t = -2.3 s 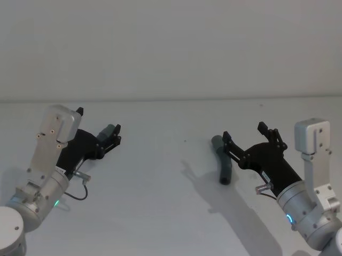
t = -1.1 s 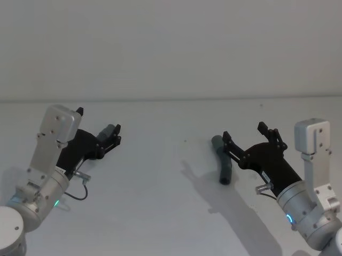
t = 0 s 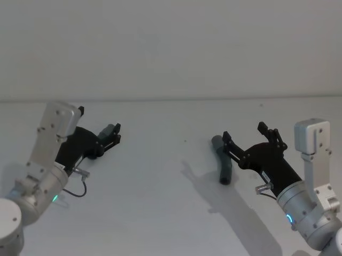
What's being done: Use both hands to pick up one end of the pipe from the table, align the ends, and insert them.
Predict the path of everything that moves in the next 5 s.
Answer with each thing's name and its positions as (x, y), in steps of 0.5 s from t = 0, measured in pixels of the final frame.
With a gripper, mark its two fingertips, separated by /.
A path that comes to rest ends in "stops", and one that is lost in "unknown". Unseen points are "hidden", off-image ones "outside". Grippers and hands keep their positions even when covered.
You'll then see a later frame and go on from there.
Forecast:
robot's left gripper: (84, 108)/(118, 126) (85, 102)/(116, 118) (88, 108)/(118, 122) (80, 111)/(109, 124) (75, 116)/(105, 128) (75, 125)/(105, 136) (81, 126)/(109, 137) (88, 127)/(114, 140) (87, 128)/(112, 141) (88, 129)/(113, 142) (92, 131)/(110, 140)

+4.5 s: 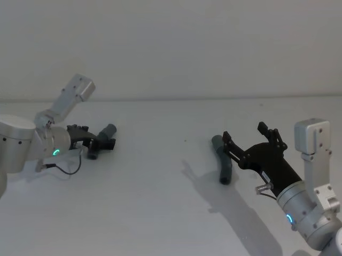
gray pipe with white connector: (103, 140) (102, 140) (99, 139) (98, 138) (98, 138) (98, 138) (97, 127) (103, 102) (112, 94) (117, 99) (120, 106)
robot's left gripper: (88, 129)/(113, 142) (92, 131)/(110, 140) (95, 132)/(107, 139) (96, 133)/(105, 138) (96, 134)/(105, 138) (96, 134)/(105, 138) (96, 122)/(104, 126) (102, 95)/(111, 99) (114, 87)/(121, 93) (123, 91)/(128, 99) (124, 100)/(127, 111)
robot's right gripper: (225, 134)/(259, 124) (225, 134)/(259, 124) (225, 134)/(259, 124) (225, 134)/(259, 124) (225, 134)/(259, 124) (225, 134)/(259, 124) (225, 134)/(259, 124) (225, 134)/(259, 124) (222, 142)/(256, 131) (220, 153)/(251, 143) (213, 152)/(243, 142)

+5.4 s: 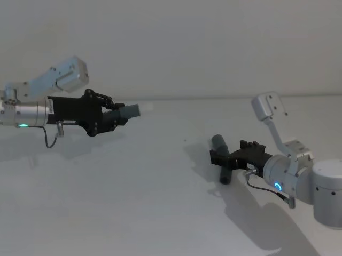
gray pipe with white connector: (117, 115) (118, 119) (120, 121) stops
gray corrugated pipe: (223, 159) (223, 159) (223, 159) (223, 159) (223, 159) (223, 159) (223, 158) (221, 153) (219, 147) (216, 135) (214, 128)
robot's left gripper: (124, 108)/(126, 119) (126, 113)/(127, 125) (129, 114)/(129, 126) stops
robot's right gripper: (212, 153)/(241, 142) (212, 156)/(240, 145) (207, 157)/(235, 145) (208, 158)/(235, 147) (208, 159)/(234, 147) (212, 157)/(228, 150) (217, 155)/(224, 152) (217, 155)/(224, 152) (213, 146)/(219, 142) (209, 134)/(215, 128) (207, 129)/(211, 121)

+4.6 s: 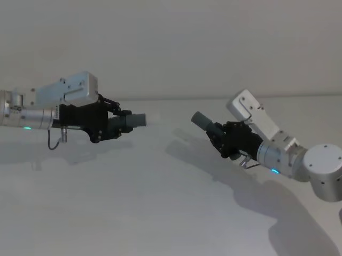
gray corrugated pipe: (216, 133) (213, 127) (210, 130) (206, 130) (202, 128) (197, 125) (193, 121) (189, 119) (186, 119) (183, 118) (181, 118)
robot's right gripper: (209, 132)/(214, 126) (207, 129)/(211, 121) (205, 134)/(206, 124) (200, 134)/(200, 125) (196, 131)/(197, 122) (192, 128)/(192, 119) (187, 125)/(187, 115) (183, 123)/(183, 114) (179, 124)/(179, 115) (177, 123)/(177, 113) (174, 122)/(175, 112)

